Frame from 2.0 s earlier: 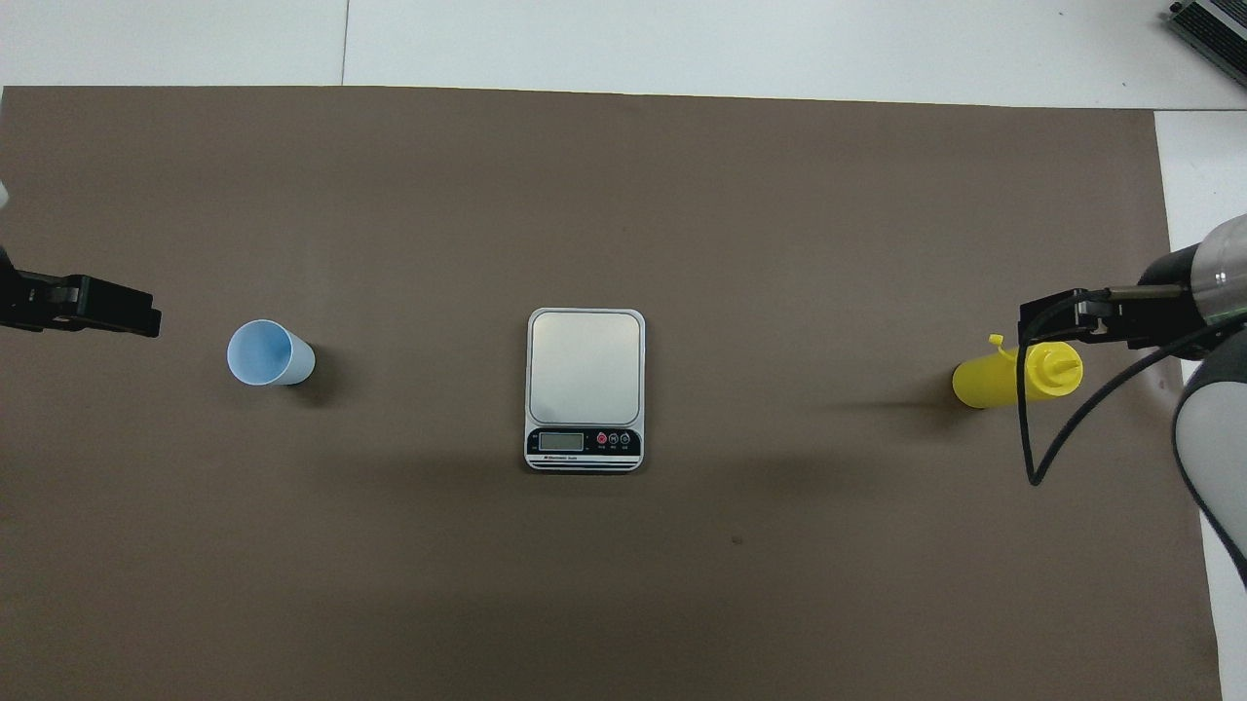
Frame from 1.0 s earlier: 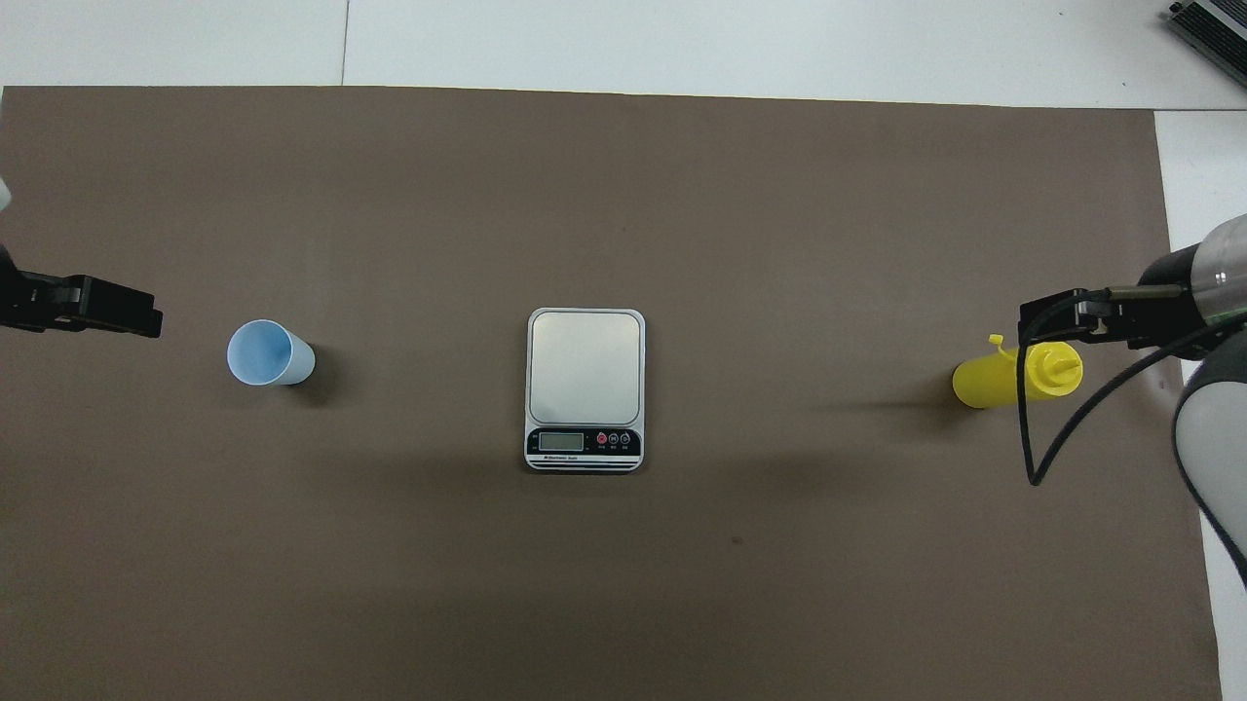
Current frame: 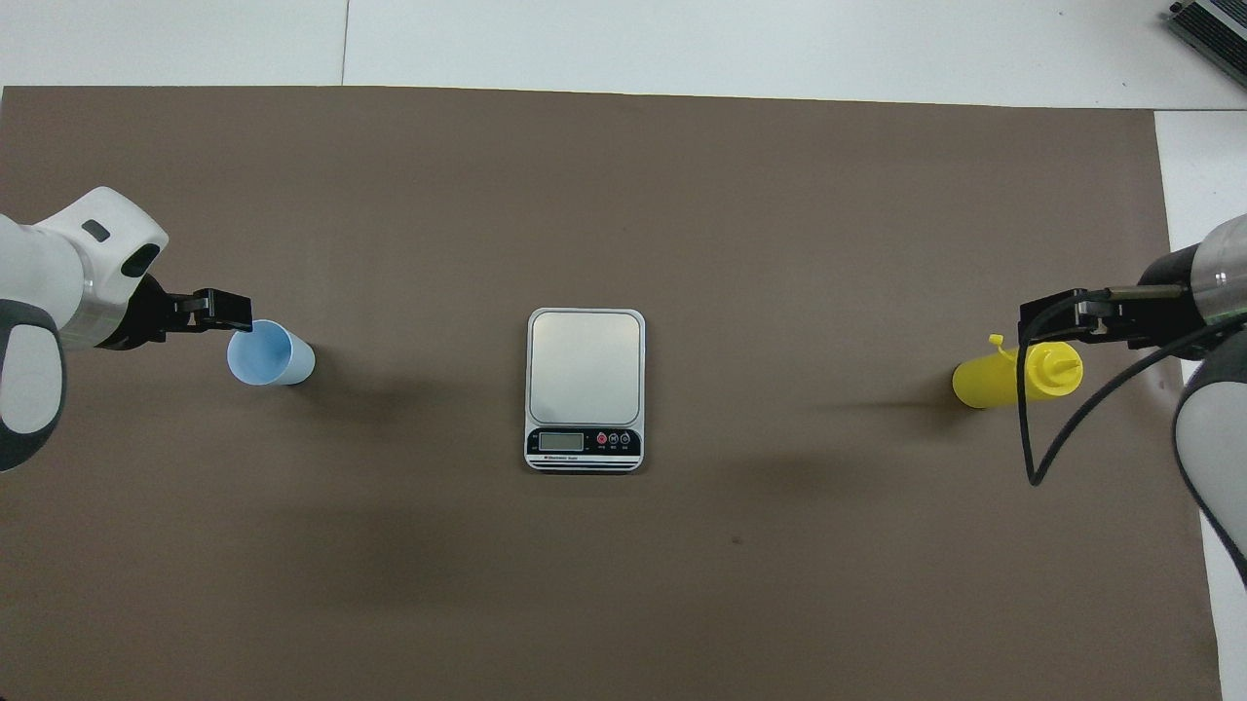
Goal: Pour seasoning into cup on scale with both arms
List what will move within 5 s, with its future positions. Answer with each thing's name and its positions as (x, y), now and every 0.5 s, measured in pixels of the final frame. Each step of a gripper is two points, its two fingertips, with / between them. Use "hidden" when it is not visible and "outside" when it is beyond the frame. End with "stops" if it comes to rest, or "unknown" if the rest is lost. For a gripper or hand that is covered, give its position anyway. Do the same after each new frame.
light blue cup: (271, 354) (271, 354) (271, 354) (271, 354) (268, 344) (268, 311) (344, 302) (490, 320) (585, 335) stops
robot's left gripper: (238, 315)/(156, 325) (249, 337)/(174, 349) (260, 348)/(188, 361) (269, 349)/(206, 361) (244, 349)/(238, 350) (238, 308)/(235, 309) (404, 314)/(401, 315) (505, 335)/(502, 336) (555, 339)/(552, 340) stops

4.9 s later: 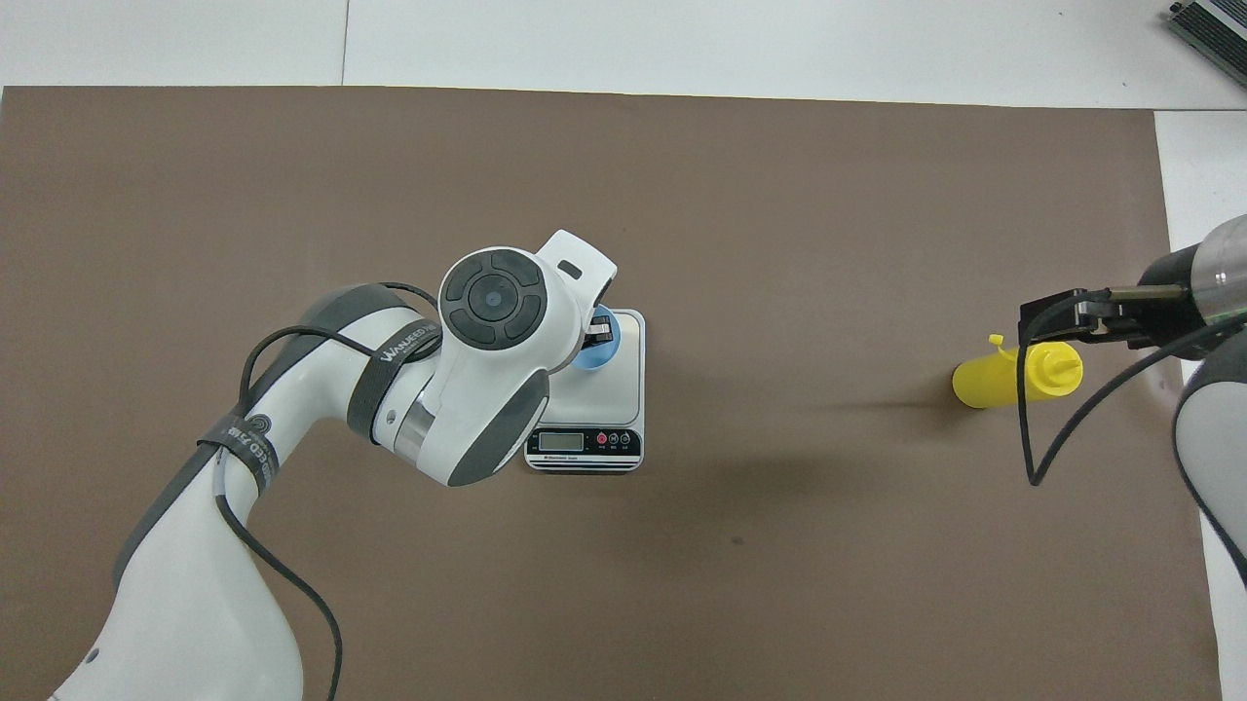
robot's left gripper: (559, 339)/(556, 340) (559, 342)/(556, 342) (566, 341)/(548, 345) (548, 309)/(474, 325) (395, 288)/(307, 298) (231, 299)/(135, 296) (156, 305)/(46, 298) (159, 302)/(52, 298) (164, 312)/(57, 307) (159, 310)/(52, 306) (147, 312)/(38, 308)
robot's right gripper: (1129, 335)/(1026, 332) (1129, 335)/(1026, 332) (1129, 335)/(1026, 332) (1129, 335)/(1026, 332) (1131, 335)/(1029, 332) (1201, 320)/(1097, 307) (1217, 320)/(1131, 274) (1173, 343)/(1118, 283) (1121, 378)/(1084, 312) (1068, 385)/(1044, 318) (1033, 393)/(1016, 324)

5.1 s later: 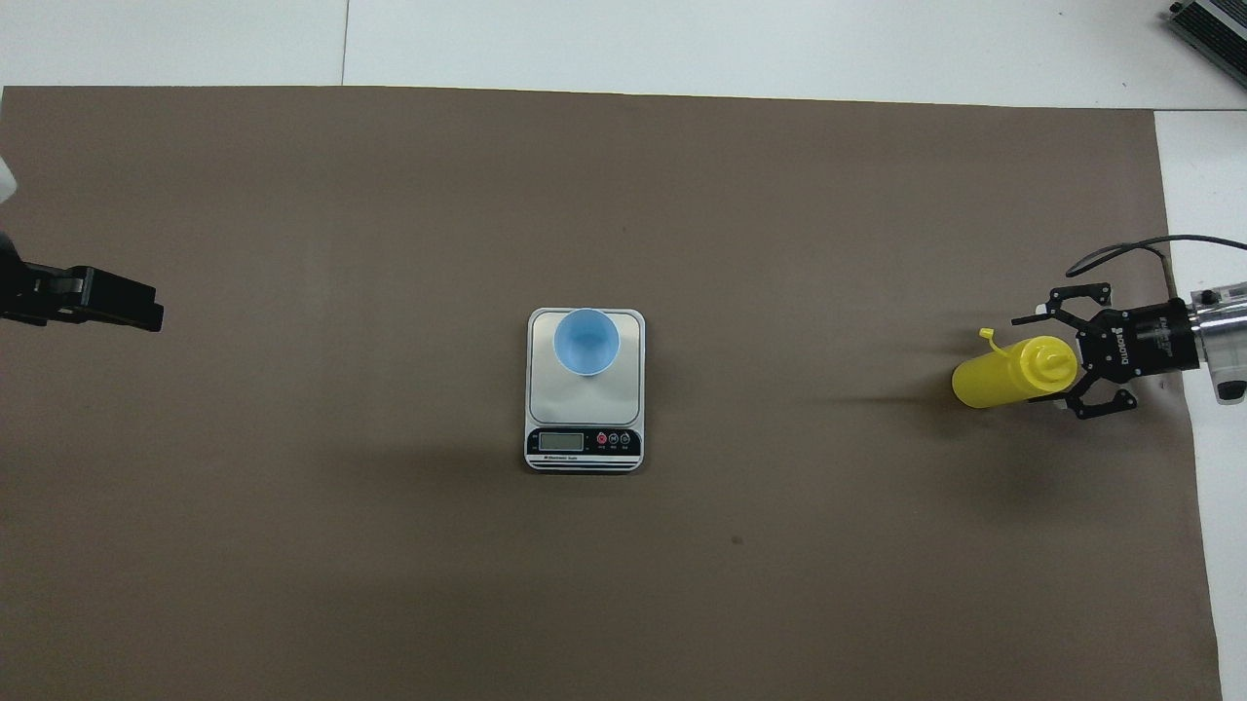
yellow squeeze bottle: (1013, 372) (1013, 376) (1013, 370) (960, 283) (874, 239) (793, 239) (747, 236) (737, 220) (716, 210) (682, 222) (665, 230)
robot's right gripper: (1029, 393)/(1013, 324) (1010, 410)/(996, 343) (1001, 386)/(994, 339) (951, 311)/(954, 267) (872, 267)/(880, 222) (802, 262)/(805, 215) (761, 255)/(757, 209) (748, 234)/(739, 189) (711, 230)/(692, 191) (680, 244)/(654, 211) (671, 238)/(641, 207)

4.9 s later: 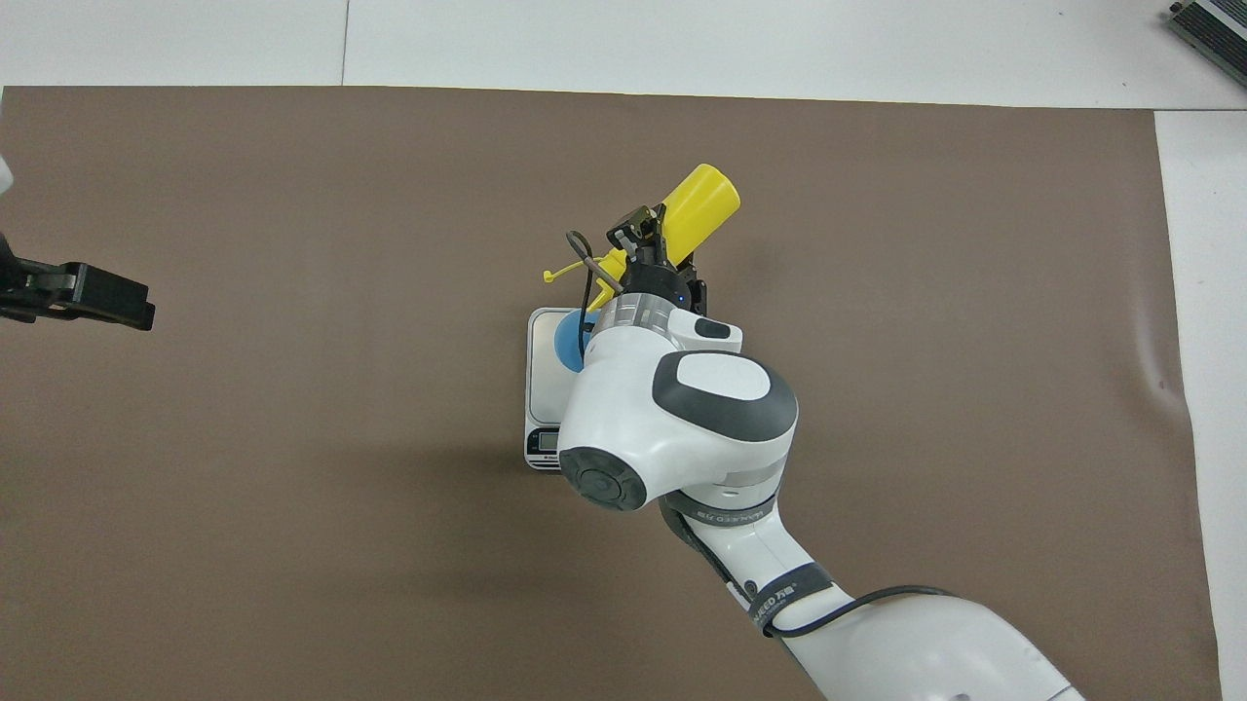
yellow squeeze bottle: (668, 232) (657, 224) (648, 221) (643, 216) (660, 199) (713, 191) (770, 199) (812, 253) (875, 293) (937, 321) (992, 360)
robot's right gripper: (674, 241)/(646, 209) (675, 232)/(643, 202) (661, 227)/(623, 201) (662, 222)/(624, 198) (693, 201)/(661, 167) (745, 214)/(738, 166) (795, 230)/(798, 182) (847, 274)/(834, 230) (884, 307)/(865, 267) (945, 344)/(927, 302) (998, 383)/(978, 343)

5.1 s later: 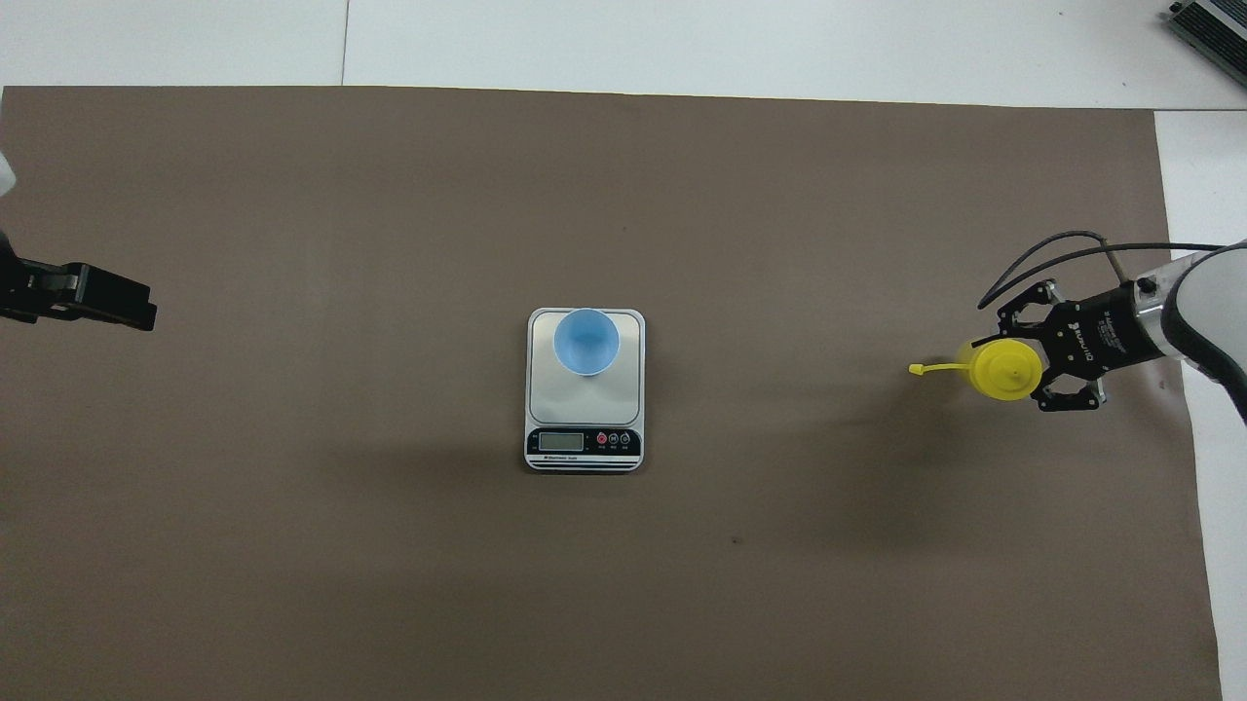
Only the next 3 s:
robot's right gripper: (995, 386)/(976, 345) (1000, 401)/(986, 361) (1029, 394)/(1009, 325) (1100, 377)/(1063, 314) (1159, 342)/(1105, 288) (1117, 332)/(1036, 298) (1083, 337)/(993, 319)

